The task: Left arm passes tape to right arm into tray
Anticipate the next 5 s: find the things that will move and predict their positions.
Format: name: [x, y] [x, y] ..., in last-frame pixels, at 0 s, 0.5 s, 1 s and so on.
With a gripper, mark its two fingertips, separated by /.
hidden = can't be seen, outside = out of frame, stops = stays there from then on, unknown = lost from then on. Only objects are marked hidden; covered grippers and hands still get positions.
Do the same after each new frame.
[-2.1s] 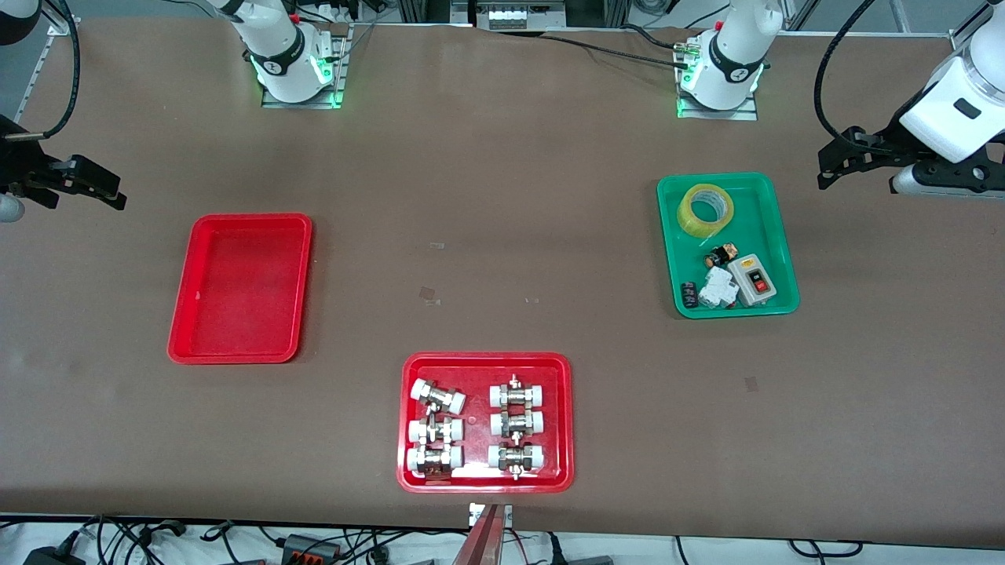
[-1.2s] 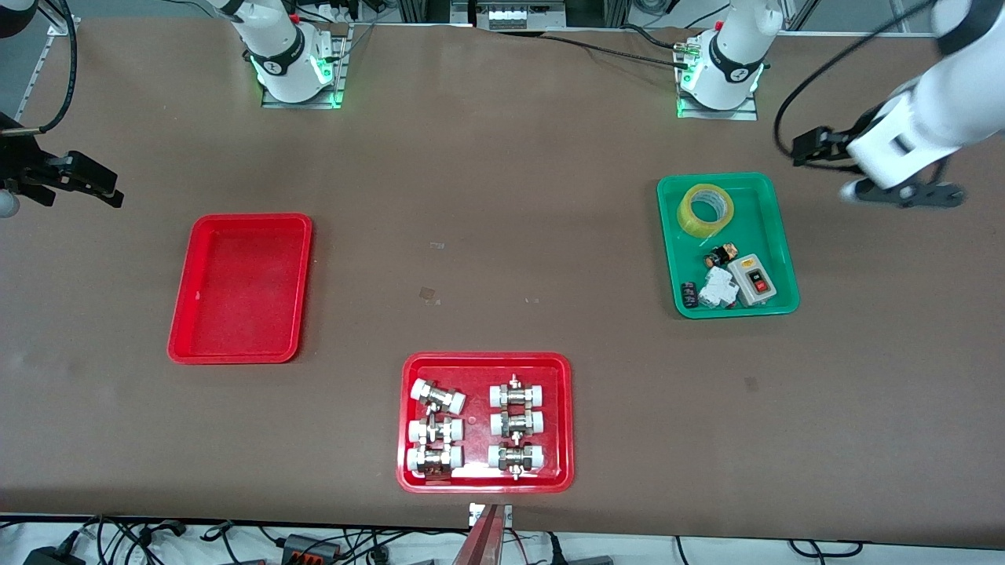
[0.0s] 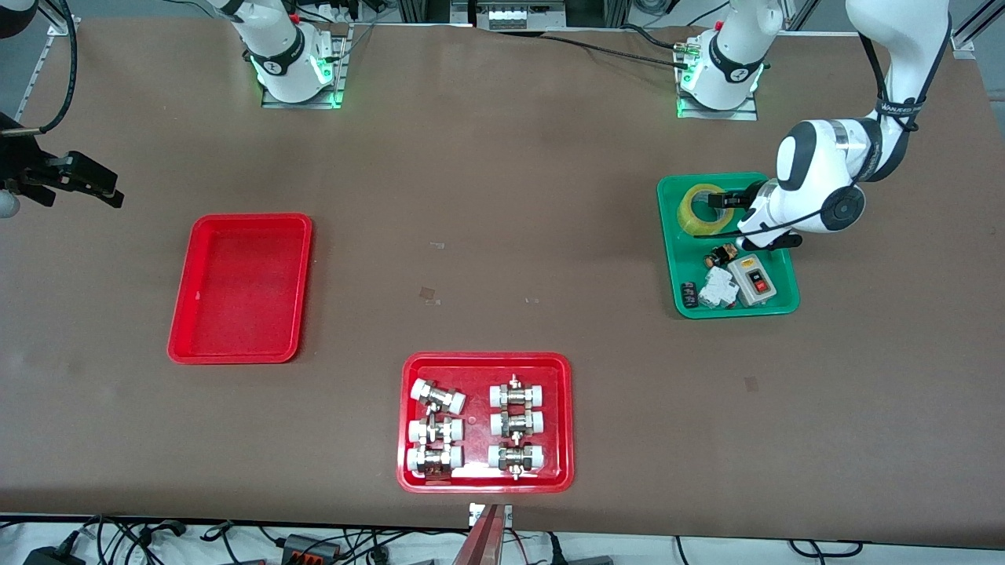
yellow tape roll: [705, 209] [705, 207] [705, 206] [708, 206] [643, 176] [520, 123] [479, 137] [456, 153] [458, 155] [467, 154] [469, 154]
robot's left gripper: [711, 198]/[749, 195] [715, 198]/[733, 196] [719, 199]/[728, 198] [730, 207]/[739, 206] [682, 179]/[692, 181] [545, 117]/[556, 119] [482, 143]/[492, 144] [478, 148]/[488, 149] [479, 150]/[489, 150] [489, 148]/[499, 148] [490, 148]/[500, 148]
robot's right gripper: [53, 201]/[116, 203] [53, 202]/[116, 203] [53, 202]/[116, 203] [53, 202]/[116, 203] [56, 203]/[120, 204] [61, 206]/[123, 207] [61, 206]/[123, 207] [86, 213]/[146, 211] [220, 219]/[271, 204] [348, 203]/[391, 181] [410, 178]/[454, 160]

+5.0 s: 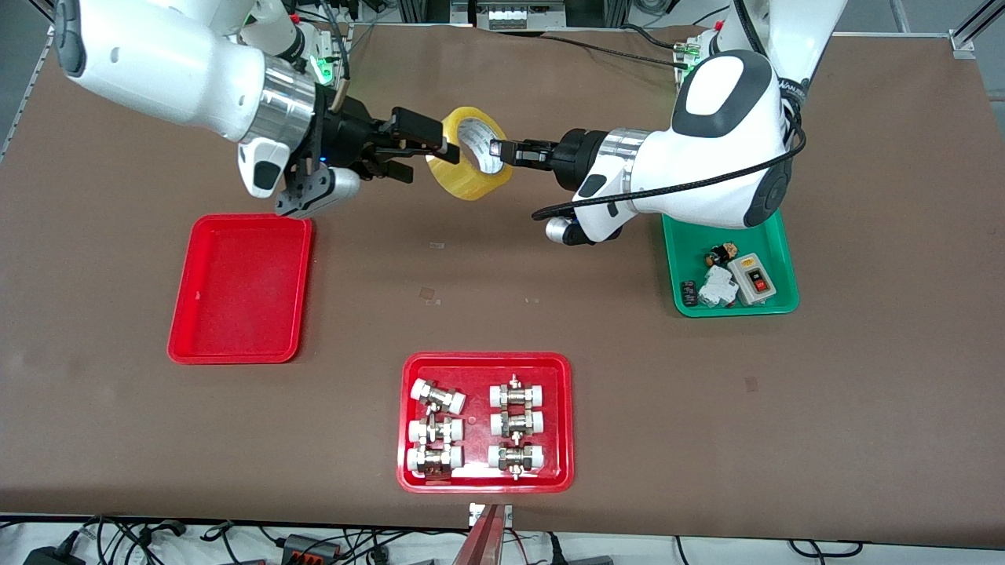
yellow tape roll: [470, 154] [470, 152] [470, 151] [470, 151] [470, 151] [470, 150] [470, 150] [460, 162] [367, 230] [254, 296] [245, 287]
robot's left gripper: [490, 148]/[500, 148] [490, 147]/[500, 148] [490, 146]/[501, 146] [491, 145]/[501, 146] [491, 145]/[501, 145] [491, 144]/[501, 145] [491, 144]/[502, 145] [544, 155]/[584, 158] [679, 160]/[734, 173] [756, 170]/[811, 191] [803, 158]/[861, 182]
robot's right gripper: [412, 177]/[455, 159] [426, 170]/[471, 150] [436, 169]/[472, 154] [435, 169]/[471, 154] [432, 167]/[469, 151] [439, 163]/[465, 152] [439, 163]/[465, 151] [436, 168]/[462, 156] [321, 262]/[340, 261] [223, 303]/[232, 305] [223, 295]/[230, 295]

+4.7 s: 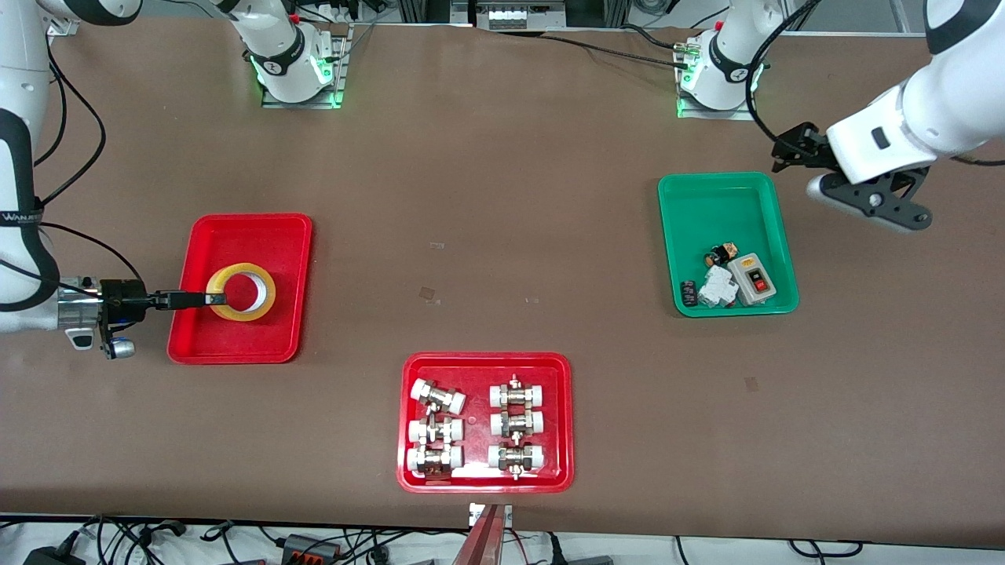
robot's left gripper: [775, 167]/[833, 189] [821, 160]/[881, 186] [845, 170]/[917, 192] [843, 168]/[914, 180] [858, 174]/[927, 181] [859, 174]/[928, 181] [862, 174]/[930, 181] [852, 169]/[920, 178] [854, 167]/[921, 175] [865, 168]/[936, 174] [873, 166]/[943, 171]
robot's right gripper: [216, 299]/[224, 299] [231, 287]/[238, 287] [227, 286]/[237, 285] [209, 297]/[233, 290] [136, 300]/[178, 294] [66, 268]/[125, 267] [36, 281]/[102, 285] [15, 268]/[84, 272] [38, 240]/[103, 244] [55, 226]/[117, 228] [58, 227]/[120, 227]

